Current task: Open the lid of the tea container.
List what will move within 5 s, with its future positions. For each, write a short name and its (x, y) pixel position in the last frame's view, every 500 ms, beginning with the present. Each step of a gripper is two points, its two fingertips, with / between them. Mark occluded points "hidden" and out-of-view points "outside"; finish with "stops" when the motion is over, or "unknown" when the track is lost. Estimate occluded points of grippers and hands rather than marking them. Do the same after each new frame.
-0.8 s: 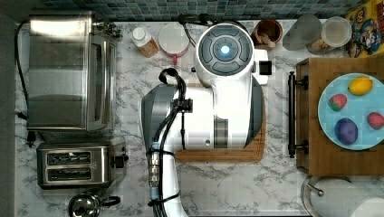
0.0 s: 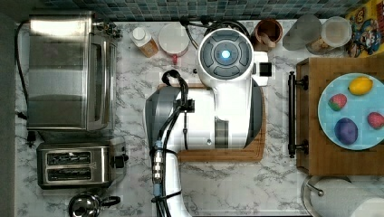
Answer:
gripper: (222, 83)/(217, 79) (234, 108)/(226, 98) (255, 125)/(238, 102) (256, 131)/(240, 109) (251, 125)/(236, 104) (250, 131)/(235, 109) (248, 133)/(233, 113) (246, 130)/(232, 111) (247, 131)/(233, 111) (243, 125)/(235, 115) (242, 124)/(235, 115)

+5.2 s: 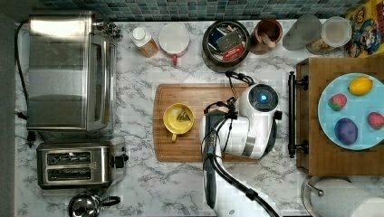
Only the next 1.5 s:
gripper: (241, 124)/(234, 115) (236, 124)/(229, 115) (235, 112)/(226, 103) (230, 101)/(219, 93)

